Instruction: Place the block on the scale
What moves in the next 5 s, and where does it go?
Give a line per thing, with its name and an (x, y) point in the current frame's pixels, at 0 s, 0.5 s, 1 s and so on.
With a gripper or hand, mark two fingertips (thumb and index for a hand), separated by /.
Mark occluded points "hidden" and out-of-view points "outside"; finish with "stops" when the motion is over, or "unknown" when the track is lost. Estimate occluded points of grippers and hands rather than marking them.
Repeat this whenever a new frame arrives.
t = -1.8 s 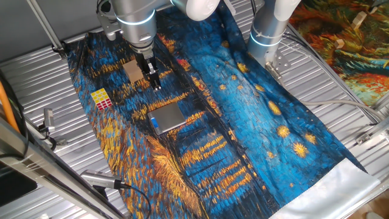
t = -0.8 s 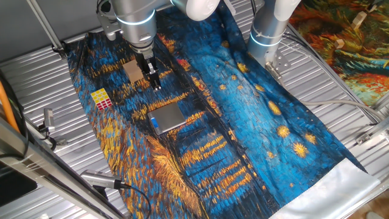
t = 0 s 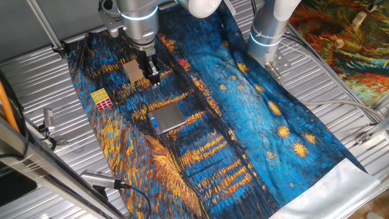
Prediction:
gripper: (155, 88)/(146, 76) (151, 85)/(149, 82) stops

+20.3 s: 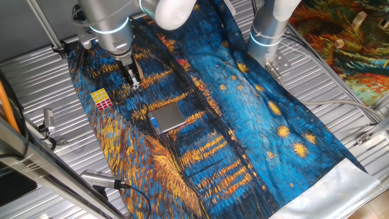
human hand: outside outside outside outside outside outside outside (377, 35)/(370, 38) (384, 37)/(377, 40) (370, 17)/(364, 18) (371, 16)/(365, 17)
gripper: (135, 88)/(135, 88) (128, 88)/(128, 88) (119, 93)/(119, 93) (110, 90)/(110, 90) stops

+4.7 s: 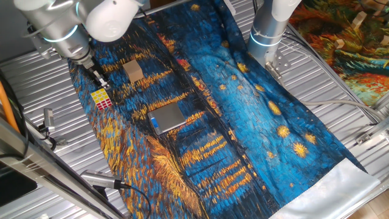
small wooden block: (361, 17) (371, 23) (376, 26) stops
human hand: (367, 12)/(360, 13) (375, 19)/(368, 19) (366, 15)/(358, 17) (358, 20)/(350, 22) (359, 21)/(350, 23) (360, 14)/(352, 16) (358, 16)/(348, 16) (350, 30)/(339, 24) outside outside outside
gripper: (108, 89)/(108, 89) (108, 90)/(108, 90) (108, 94)/(108, 94) (107, 93)/(107, 93) (105, 94)/(105, 94) (99, 101)/(99, 101) (100, 92)/(100, 92) (100, 94)/(100, 94) (100, 96)/(100, 96) (101, 96)/(100, 95) (103, 100)/(97, 92)

